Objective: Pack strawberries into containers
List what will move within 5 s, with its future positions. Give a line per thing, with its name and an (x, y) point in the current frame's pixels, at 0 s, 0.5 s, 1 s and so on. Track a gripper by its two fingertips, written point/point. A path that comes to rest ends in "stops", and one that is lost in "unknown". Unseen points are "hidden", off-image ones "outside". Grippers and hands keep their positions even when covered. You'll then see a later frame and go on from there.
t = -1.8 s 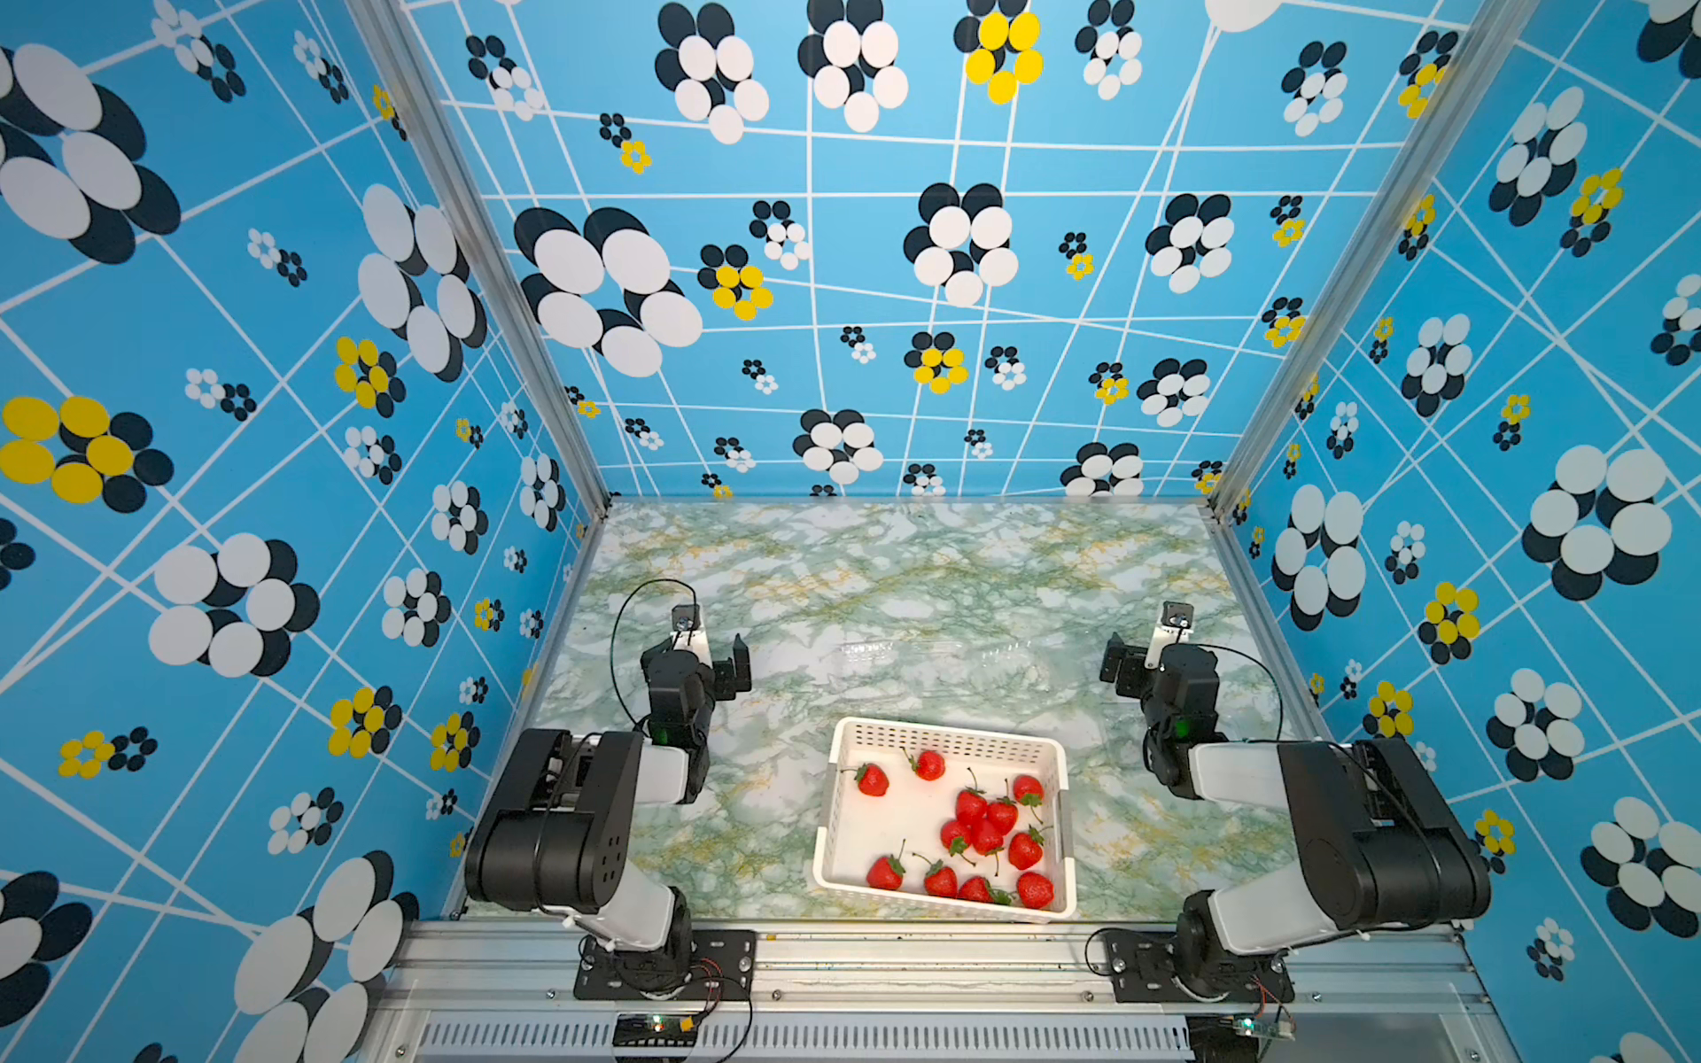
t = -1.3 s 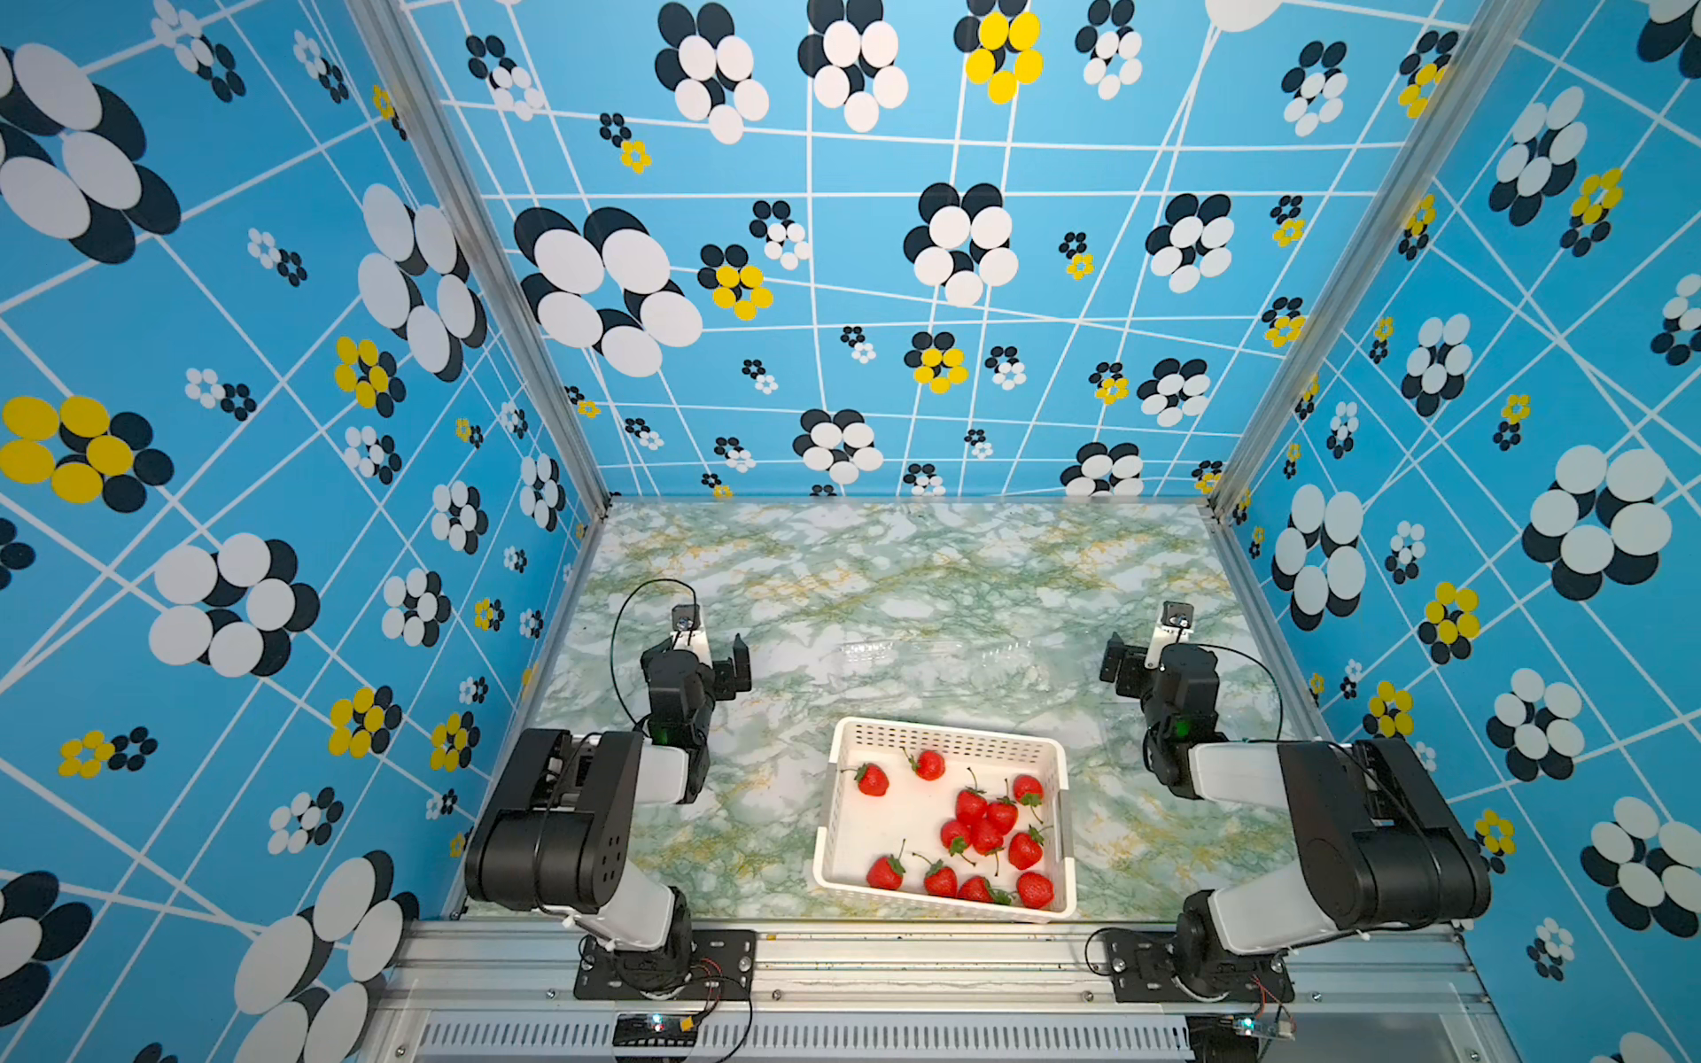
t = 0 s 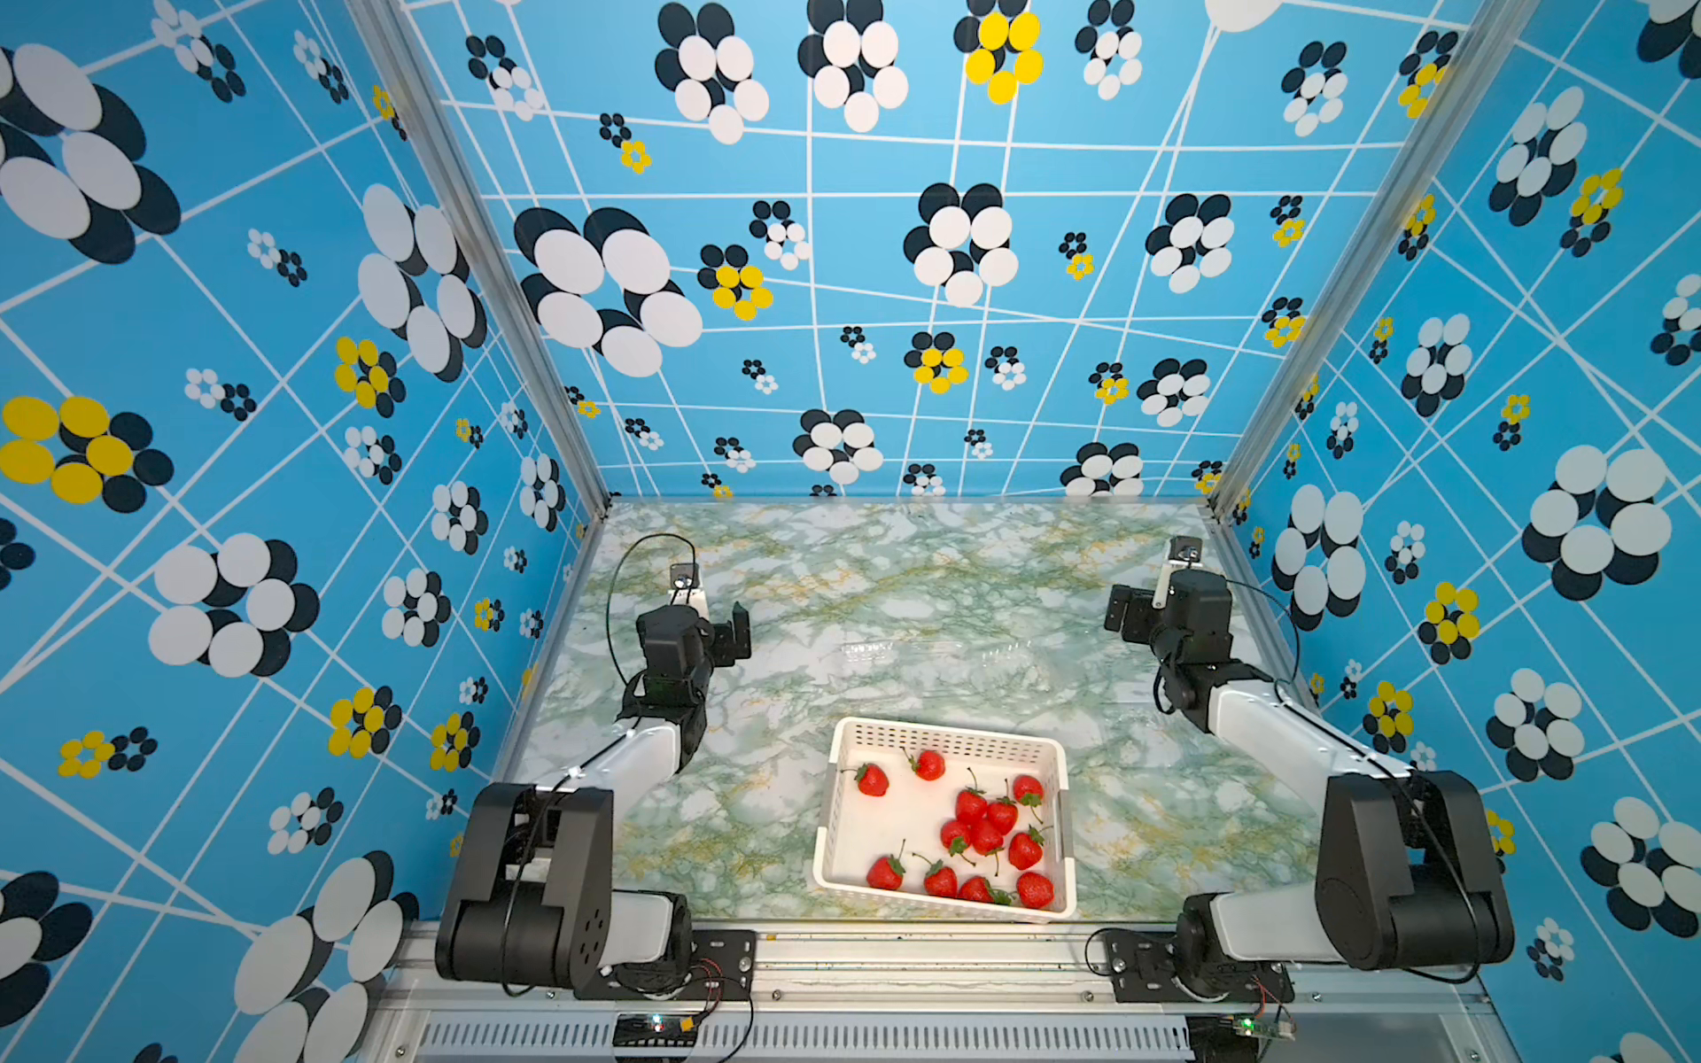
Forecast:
robot's left gripper: (670, 608)/(736, 607) (694, 637)/(760, 630) (701, 653)/(765, 642) (704, 671)/(767, 657) (707, 694)/(769, 676) (707, 710)/(771, 692) (711, 721)/(774, 700) (757, 753)/(822, 743) (781, 776)/(848, 775) (799, 782)/(843, 782) (819, 771)/(836, 772)
robot's right gripper: (1119, 589)/(1187, 599) (1081, 611)/(1145, 620) (1057, 640)/(1121, 645) (1049, 653)/(1113, 656) (1049, 711)/(1114, 718) (1047, 786)/(1102, 792) (1028, 806)/(1072, 809) (1025, 814)/(1067, 817) (1024, 810)/(1062, 813) (1024, 805)/(1055, 807) (1035, 802)/(1046, 802)

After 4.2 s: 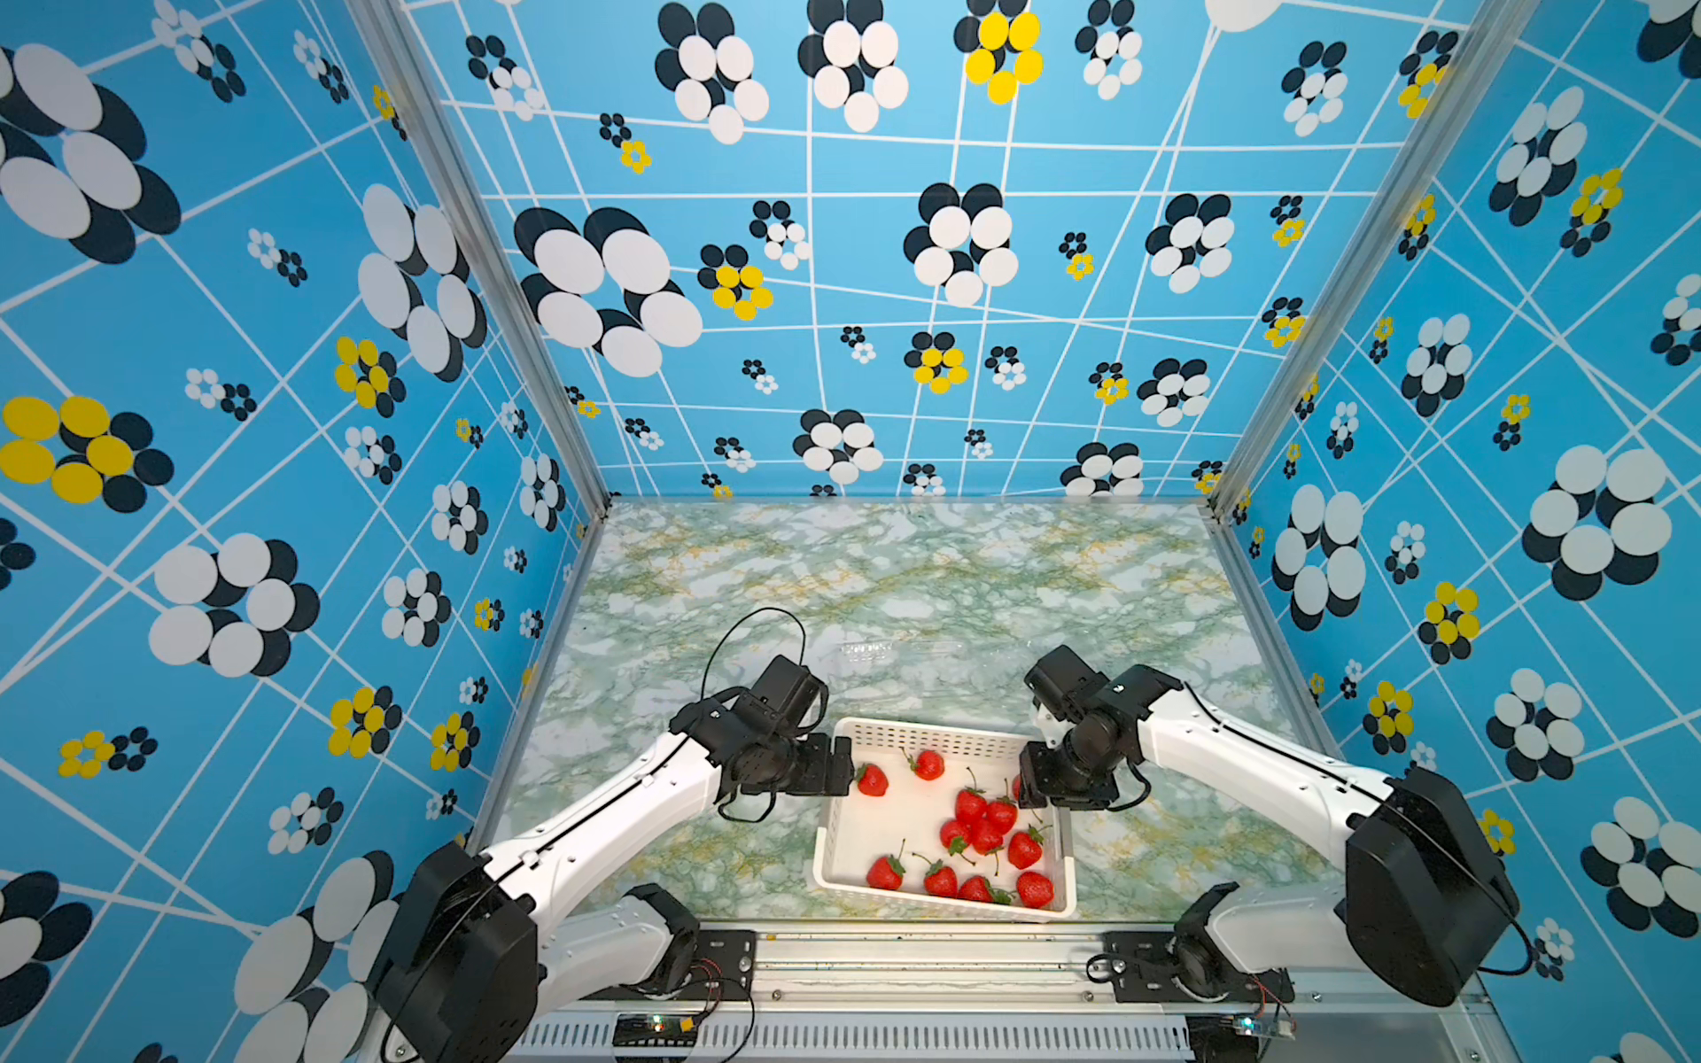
white perforated basket: (946, 816) (941, 816) (938, 819) (936, 795) (934, 703) (931, 616) (926, 576) (923, 552) (920, 552) (922, 575) (925, 602)
red strawberry: (970, 805) (965, 805) (957, 805) (959, 786) (961, 721) (958, 644) (951, 602) (945, 576) (939, 578) (942, 601) (946, 629)
red strawberry: (928, 763) (922, 765) (909, 787) (926, 772) (934, 708) (932, 633) (924, 593) (920, 568) (913, 570) (912, 597) (912, 628)
red strawberry: (999, 813) (994, 813) (989, 813) (991, 792) (991, 712) (984, 633) (975, 591) (968, 566) (961, 565) (964, 588) (969, 616)
red strawberry: (872, 779) (866, 781) (853, 795) (853, 780) (853, 725) (855, 668) (856, 631) (854, 605) (851, 603) (853, 625) (856, 653)
red strawberry: (1026, 789) (1018, 787) (1010, 781) (1012, 765) (1011, 688) (1004, 613) (994, 574) (987, 550) (982, 551) (985, 576) (990, 604)
red strawberry: (983, 834) (978, 834) (973, 834) (977, 816) (986, 742) (983, 659) (972, 615) (968, 587) (963, 586) (965, 609) (970, 635)
red strawberry: (954, 834) (949, 834) (944, 837) (941, 816) (939, 742) (934, 661) (929, 615) (925, 589) (923, 591) (926, 616) (930, 644)
red strawberry: (1023, 848) (1018, 845) (1013, 842) (1013, 821) (1015, 736) (1007, 650) (996, 607) (990, 579) (984, 578) (987, 601) (993, 629)
red strawberry: (885, 872) (880, 872) (885, 890) (885, 865) (883, 771) (884, 676) (883, 631) (880, 605) (878, 603) (880, 626) (883, 655)
red strawberry: (941, 880) (936, 880) (933, 888) (931, 865) (922, 771) (916, 676) (910, 633) (907, 608) (902, 605) (903, 628) (907, 656)
red strawberry: (975, 888) (970, 888) (967, 888) (967, 867) (963, 771) (958, 676) (951, 631) (947, 605) (942, 603) (945, 625) (950, 651)
red strawberry: (1034, 888) (1029, 888) (1023, 882) (1025, 861) (1022, 768) (1013, 676) (999, 629) (992, 603) (989, 600) (993, 621) (998, 647)
robot's left gripper: (788, 775)/(851, 775) (809, 779)/(839, 780) (825, 769)/(833, 769) (825, 751)/(831, 751) (825, 661)/(830, 661) (835, 564)/(840, 564) (839, 530)/(845, 530) (837, 514)/(842, 513) (837, 517)/(843, 516) (838, 532)/(843, 531) (839, 567)/(843, 566)
robot's right gripper: (1021, 804)/(1057, 806) (1027, 805)/(1053, 806) (1036, 798)/(1043, 798) (1037, 783)/(1044, 783) (1033, 689)/(1041, 689) (1022, 591)/(1028, 592) (1010, 553)/(1015, 554) (999, 535)/(1004, 535) (993, 533)/(999, 533) (993, 546)/(999, 547) (997, 576)/(1002, 577)

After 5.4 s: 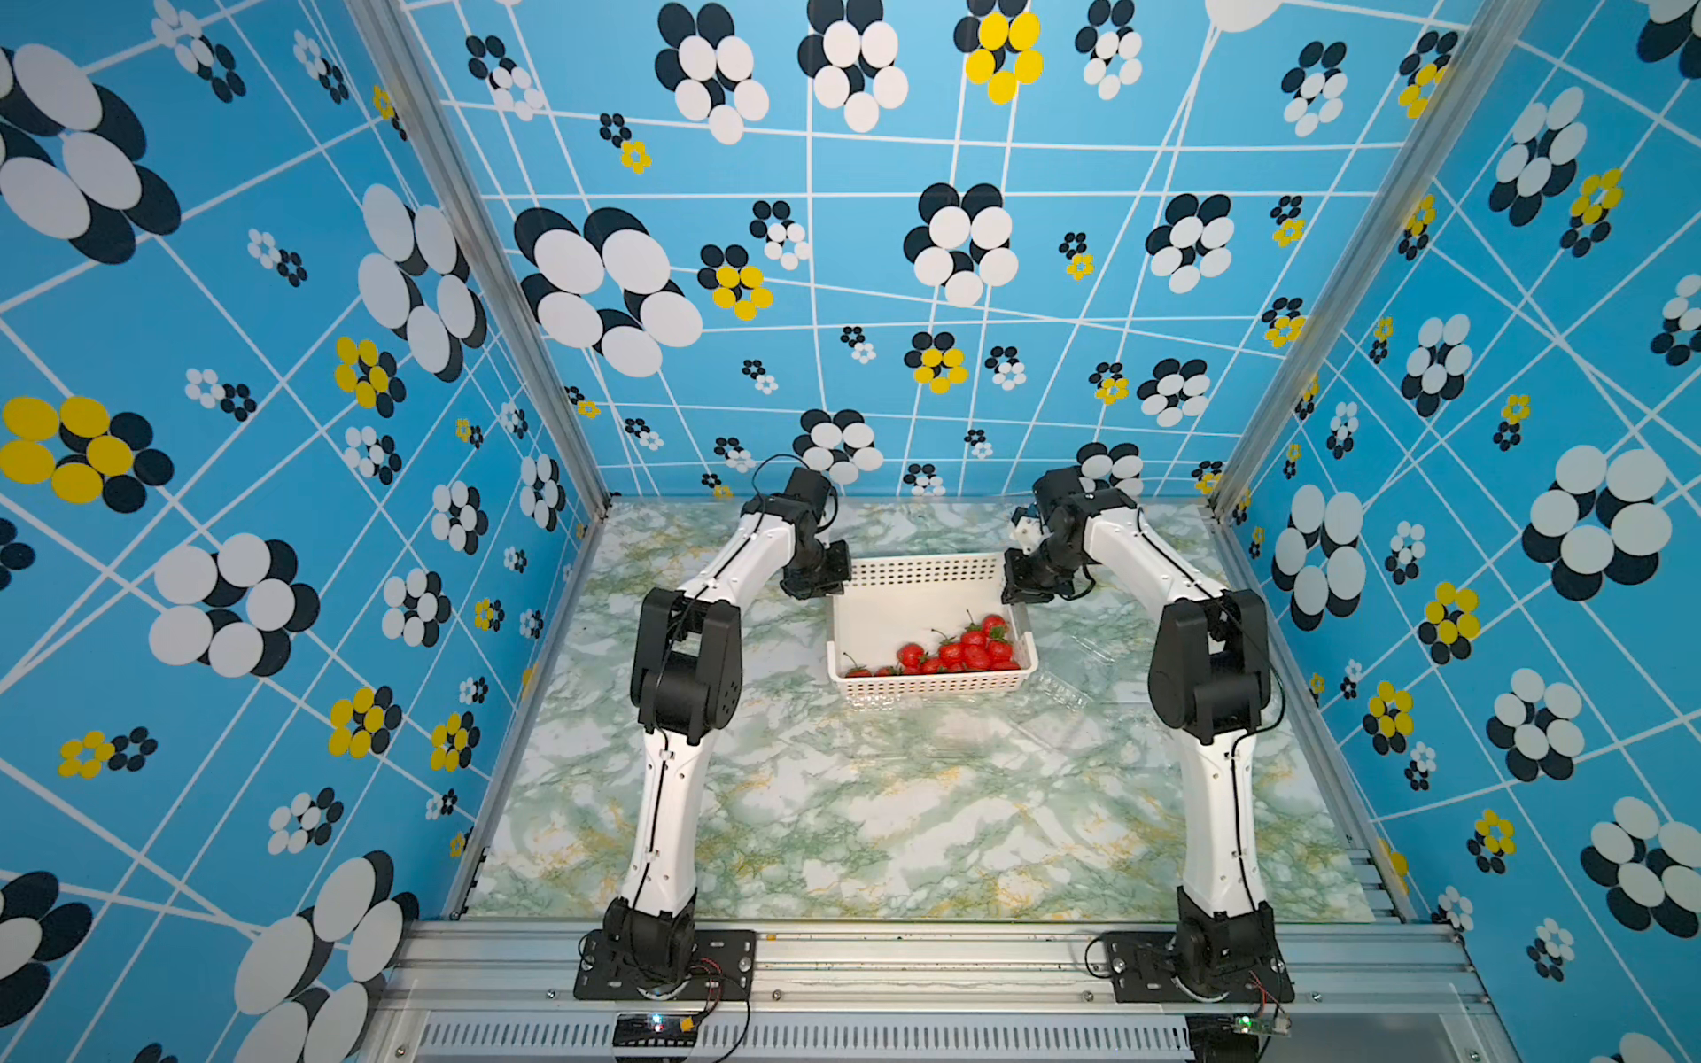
robot's left gripper: (841, 592)/(846, 591) (840, 603)/(857, 598) (840, 605)/(864, 597) (837, 601)/(873, 590) (823, 607)/(862, 594) (808, 589)/(849, 576) (809, 610)/(851, 598) (809, 627)/(852, 616) stops
robot's right gripper: (1002, 600)/(1008, 600) (1004, 612)/(1010, 613) (985, 599)/(1013, 604) (981, 595)/(1015, 599) (989, 580)/(1026, 583) (988, 559)/(1025, 560) (943, 618)/(970, 614) (943, 650)/(964, 647) (945, 670)/(967, 666) (936, 656)/(963, 651) (936, 656)/(958, 651)

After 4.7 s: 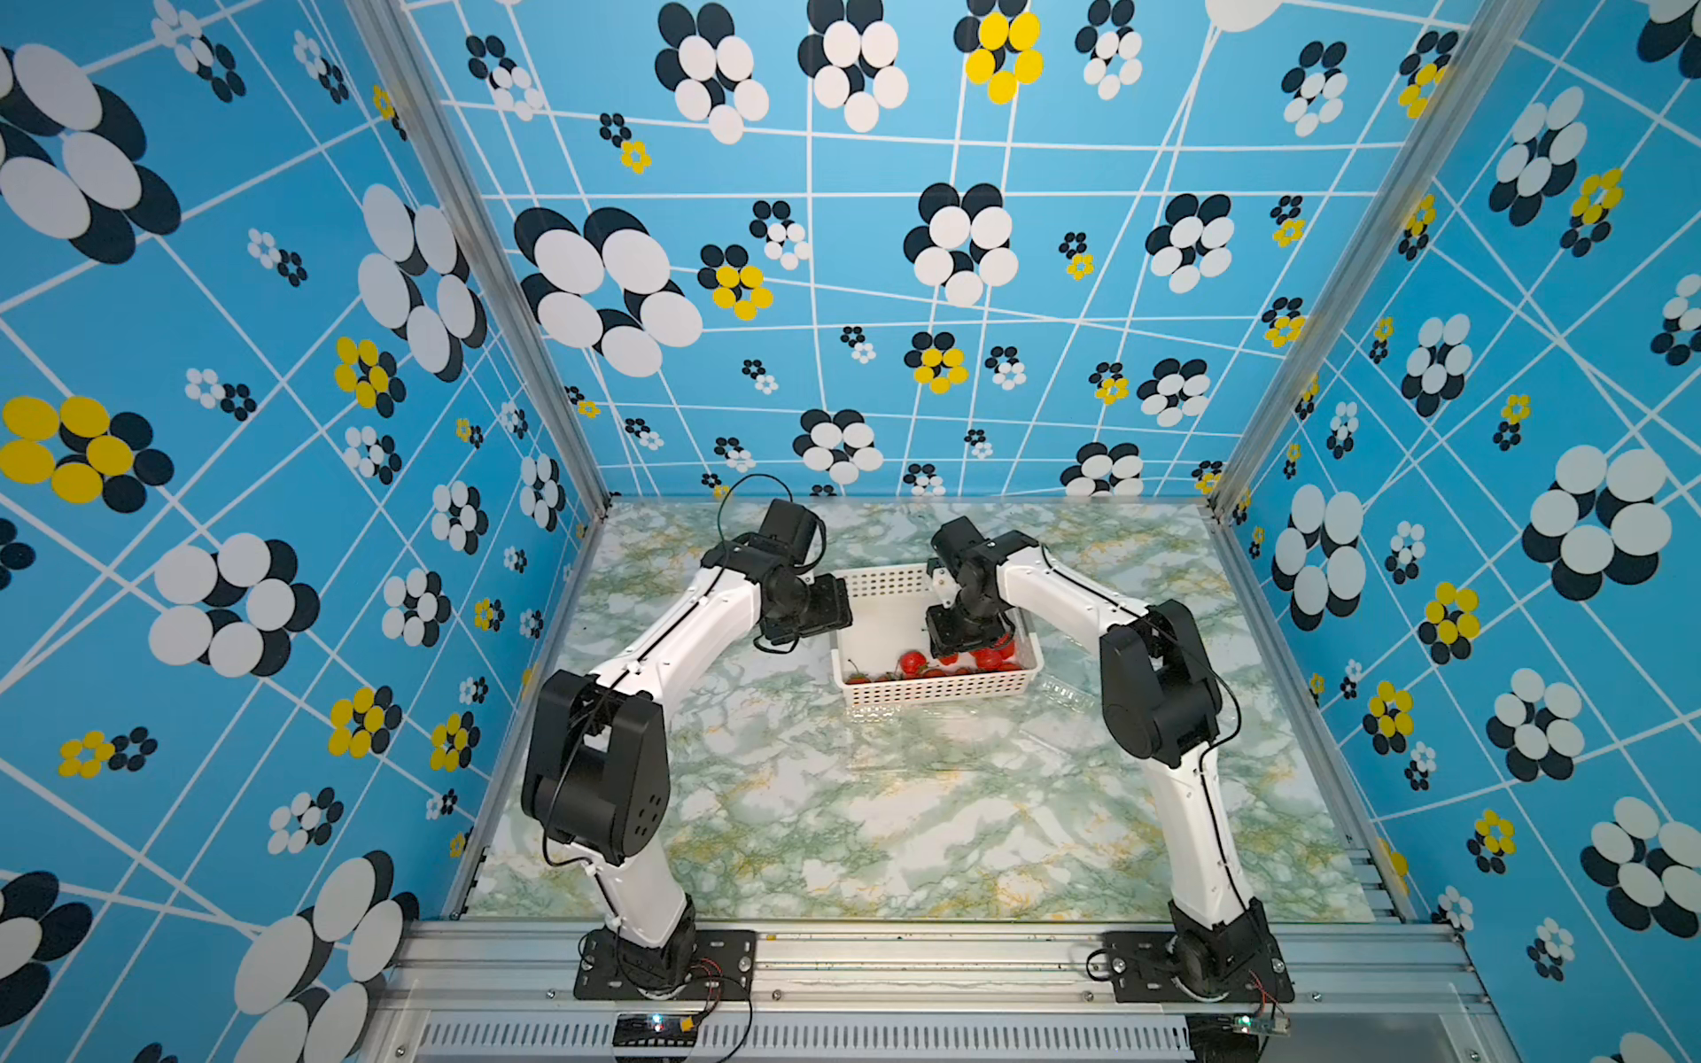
red strawberry: (949, 654) (949, 654) hidden hidden hidden hidden (890, 749) stops
robot's left gripper: (809, 630)/(851, 618) (809, 630)/(851, 618) (804, 634)/(847, 622) (791, 658)/(834, 646) (778, 713)/(821, 699) (777, 719)/(820, 706) (778, 717)/(821, 703) (778, 716)/(821, 703) (787, 685)/(829, 671) (819, 656)/(860, 644) (834, 649)/(874, 638)
robot's right gripper: (934, 654)/(959, 649) (937, 656)/(959, 651) (938, 638)/(960, 634) (922, 644)/(945, 637) (888, 731)/(911, 721) (879, 750)/(902, 740) (872, 751)/(902, 738) (882, 713)/(917, 698) (908, 625)/(939, 617) (897, 638)/(927, 631) (901, 653)/(929, 647)

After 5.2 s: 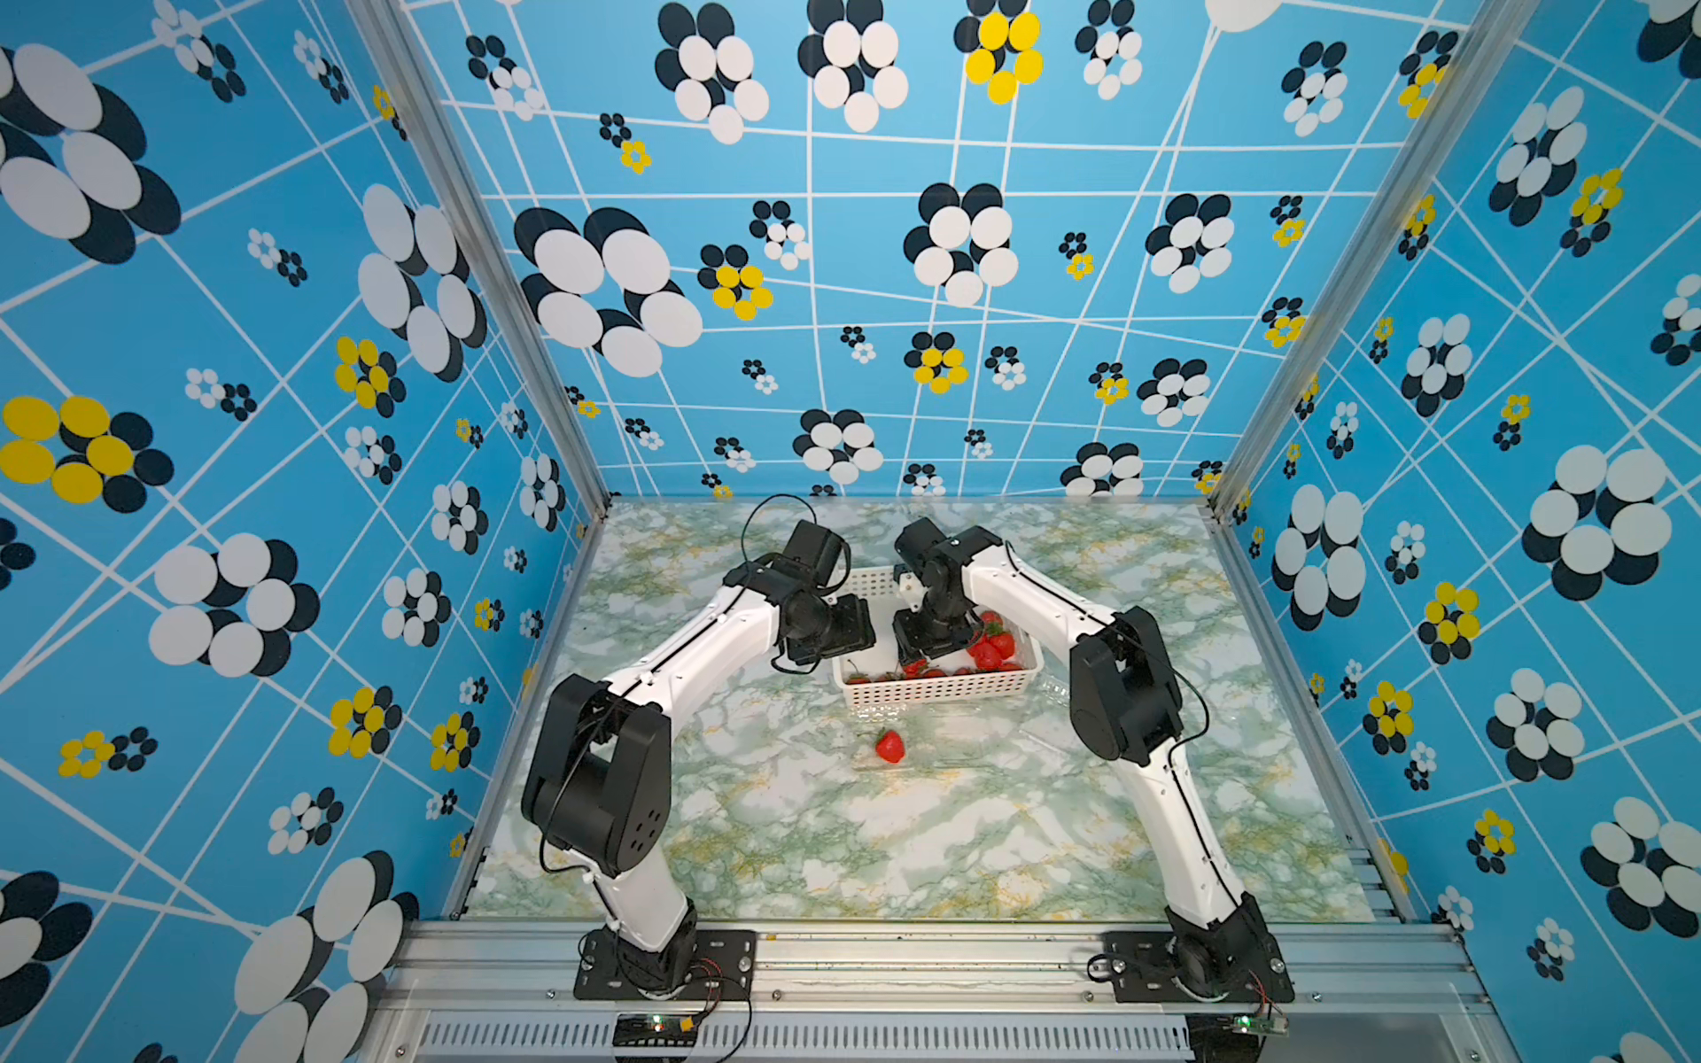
red strawberry: (912, 662) (914, 664) (914, 664) hidden hidden hidden (866, 749) stops
robot's left gripper: (834, 650)/(875, 639) (834, 650)/(875, 639) (834, 650)/(874, 639) (808, 660)/(849, 648) (787, 704)/(829, 692) (786, 708)/(828, 696) (788, 709)/(829, 697) (788, 707)/(829, 695) (825, 665)/(867, 656) (855, 646)/(895, 638) (861, 638)/(901, 630)
robot's right gripper: (903, 662)/(930, 656) (906, 666)/(928, 661) (906, 662)/(927, 658) (903, 620)/(925, 615) (866, 733)/(889, 724) (860, 746)/(883, 737) (852, 750)/(880, 737) (856, 733)/(887, 717) (922, 625)/(956, 619) (962, 633)/(993, 629) (958, 635)/(987, 630)

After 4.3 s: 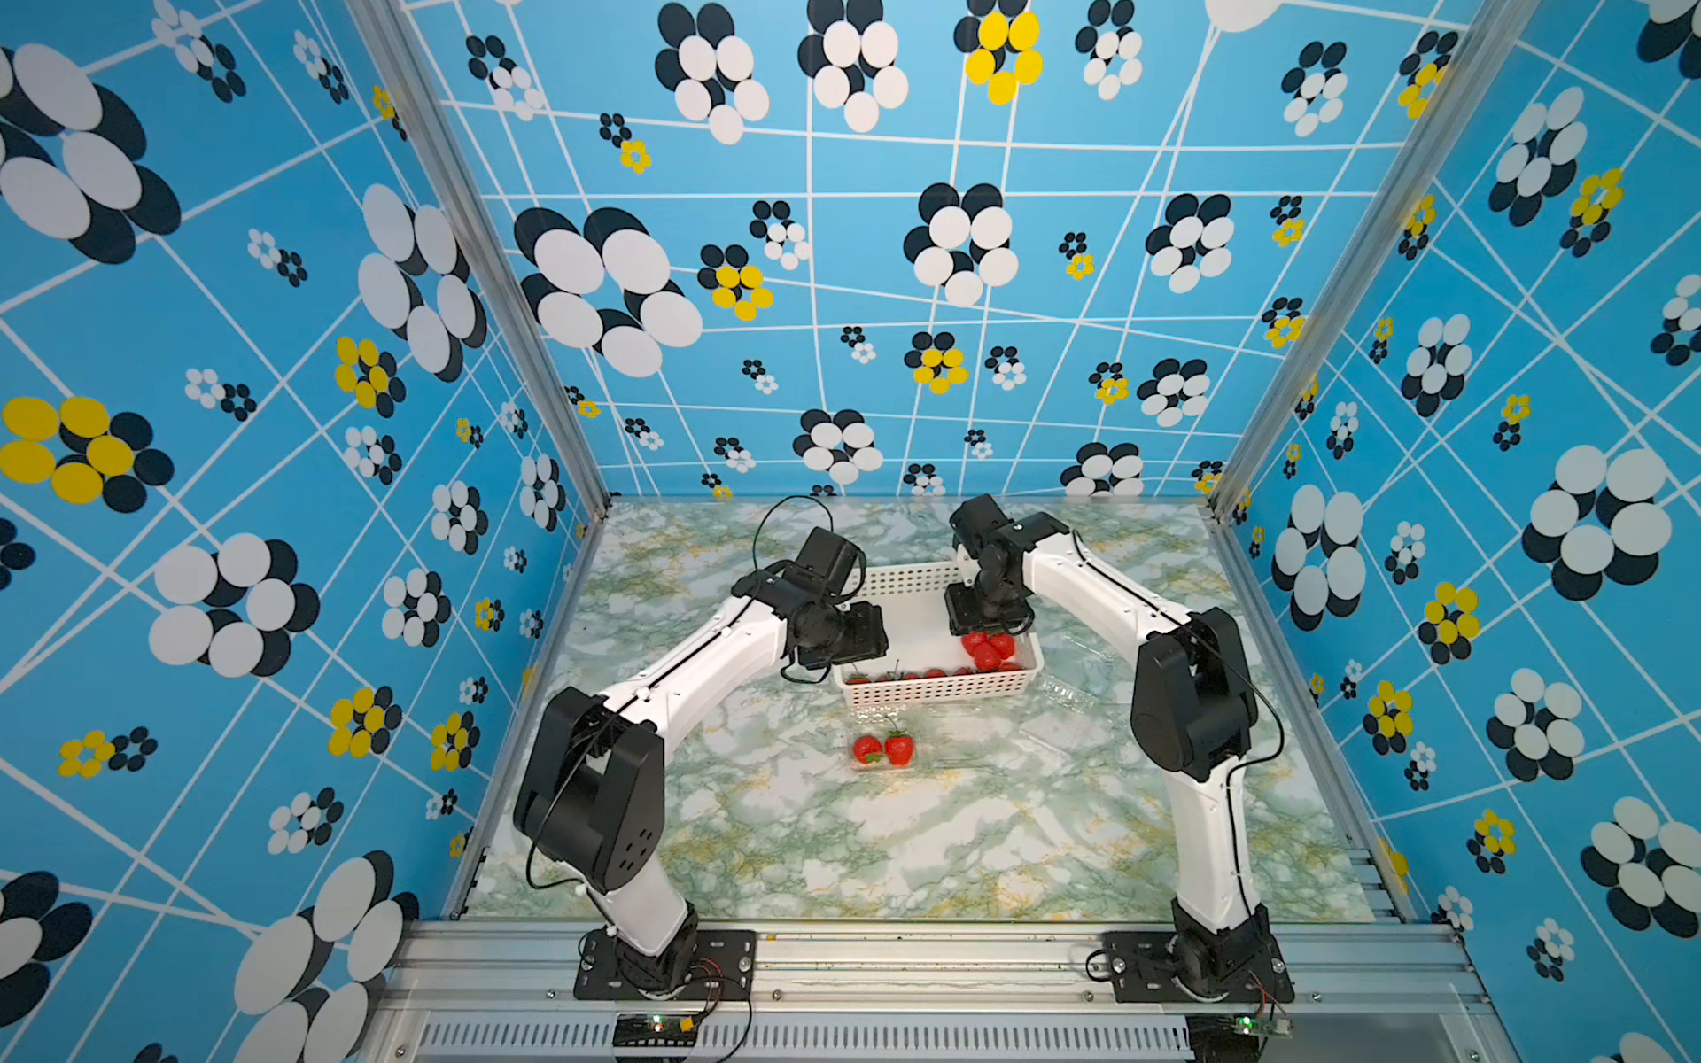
red strawberry: (975, 643) (975, 643) (975, 643) (970, 640) (970, 635) (936, 651) (917, 679) (898, 708) (880, 736) stops
robot's left gripper: (846, 653)/(887, 645) (860, 641)/(901, 633) (860, 638)/(900, 630) (859, 639)/(899, 631) (854, 640)/(894, 631) (826, 654)/(867, 644) (797, 689)/(839, 678) stops
robot's right gripper: (953, 630)/(985, 626) (959, 632)/(989, 628) (958, 640)/(983, 637) (956, 635)/(978, 632) (955, 630)/(977, 628) (918, 646)/(941, 640) (887, 727)/(910, 718) (869, 728)/(892, 719) (869, 736)/(891, 727) (870, 745)/(894, 735) (873, 742)/(906, 729)

